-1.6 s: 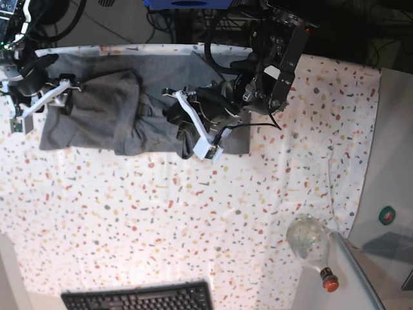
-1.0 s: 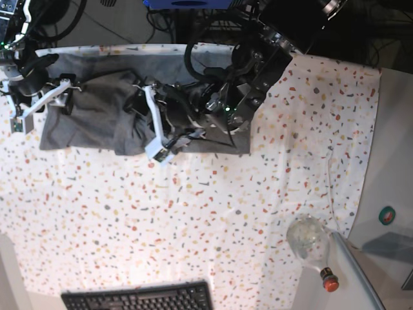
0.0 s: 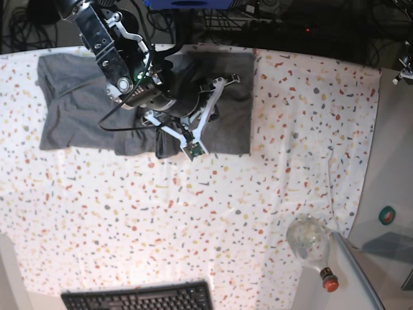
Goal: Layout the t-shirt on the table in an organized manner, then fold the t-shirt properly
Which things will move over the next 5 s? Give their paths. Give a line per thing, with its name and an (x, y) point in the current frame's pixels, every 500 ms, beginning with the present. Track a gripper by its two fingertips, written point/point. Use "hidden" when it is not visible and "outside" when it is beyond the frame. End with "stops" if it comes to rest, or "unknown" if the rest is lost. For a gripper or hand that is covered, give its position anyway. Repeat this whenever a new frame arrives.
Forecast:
robot's left gripper: (409, 83)/(409, 83) (404, 77)/(404, 77) (404, 77)/(404, 77) (404, 74)/(404, 74) (403, 77)/(403, 77) (365, 102)/(365, 102) (308, 104)/(308, 104) (257, 123)/(257, 123) (238, 124)/(238, 124) (234, 129)/(234, 129) (234, 130)/(234, 130)
robot's right gripper: (213, 121)/(212, 121) (149, 90)/(148, 90) (166, 111)/(166, 112) (157, 148)/(157, 148) (93, 169)/(93, 168) (51, 135)/(34, 126) (58, 107)/(37, 102) (72, 106)/(49, 102) (71, 111)/(58, 108) (65, 115)/(64, 115) (76, 127)/(74, 127)

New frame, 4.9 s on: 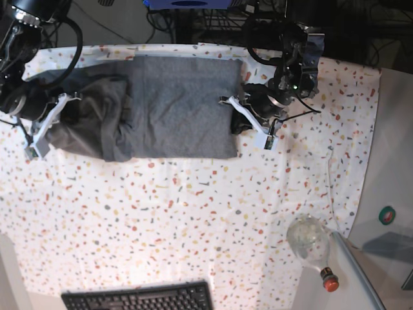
grey t-shirt: (143, 108) (162, 108) (181, 107) (182, 107) (183, 107) (183, 107) (183, 107) (184, 107) (183, 107) stops
robot's left gripper: (234, 130)/(234, 130) (234, 129)/(234, 129) (234, 128)/(234, 128) (236, 123)/(236, 123) (236, 121)/(236, 121) (334, 99)/(334, 99) (359, 92)/(359, 92) (359, 93)/(359, 93) (359, 82)/(359, 82) (358, 89)/(358, 89) (358, 88)/(358, 88)
robot's right gripper: (74, 125)/(72, 125) (125, 120)/(123, 120) (167, 116)/(165, 117) (174, 118)/(172, 118) (184, 122)/(182, 122) (192, 117)/(175, 118) (215, 120)/(197, 123) (262, 141)/(241, 146) (117, 147)/(117, 147) (199, 95)/(199, 95) (201, 93)/(201, 93)

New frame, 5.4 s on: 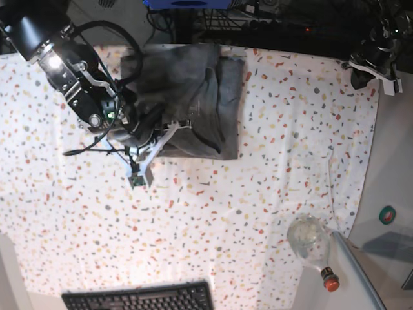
robot's left gripper: (357, 87)/(357, 87) (338, 96)/(338, 96) (330, 97)/(329, 97) (329, 94)/(329, 94) (329, 95)/(329, 95) (330, 90)/(330, 90) (232, 122)/(231, 122) (206, 107)/(206, 107) (208, 100)/(208, 100) (224, 128)/(224, 128) (238, 127)/(206, 118)
robot's right gripper: (165, 147)/(164, 147) (223, 155)/(195, 162) (226, 157)/(201, 165) (213, 168)/(212, 168) (211, 180)/(211, 180) (245, 180)/(221, 186) (111, 170)/(111, 170) (131, 160)/(131, 160) (116, 152)/(116, 152) (108, 160)/(108, 160) (96, 158)/(96, 158)

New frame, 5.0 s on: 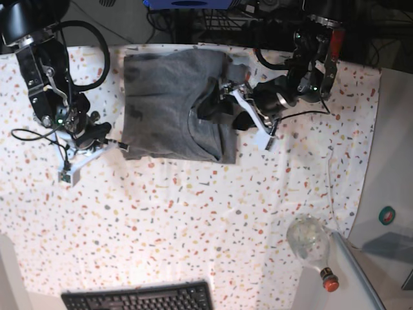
grey t-shirt: (181, 105) (176, 106) (176, 106) (176, 106) (169, 112) (148, 107) (140, 107) (136, 109) stops
robot's left gripper: (238, 127)/(206, 118) (227, 125)/(201, 119) (242, 121)/(216, 118) (218, 126)/(203, 125) (197, 151)/(194, 147) (134, 142)/(133, 137) (120, 143)/(120, 138) (111, 146)/(111, 133) (106, 214)/(91, 175) (245, 147)/(245, 147) (242, 16)/(242, 16)
robot's right gripper: (96, 158)/(96, 158) (94, 154)/(94, 154) (93, 155)/(93, 155) (87, 155)/(87, 155) (35, 147)/(35, 147) (29, 126)/(29, 126) (30, 122)/(30, 122) (31, 122)/(31, 122) (32, 123)/(32, 123) (52, 135)/(52, 135) (28, 56)/(28, 56)

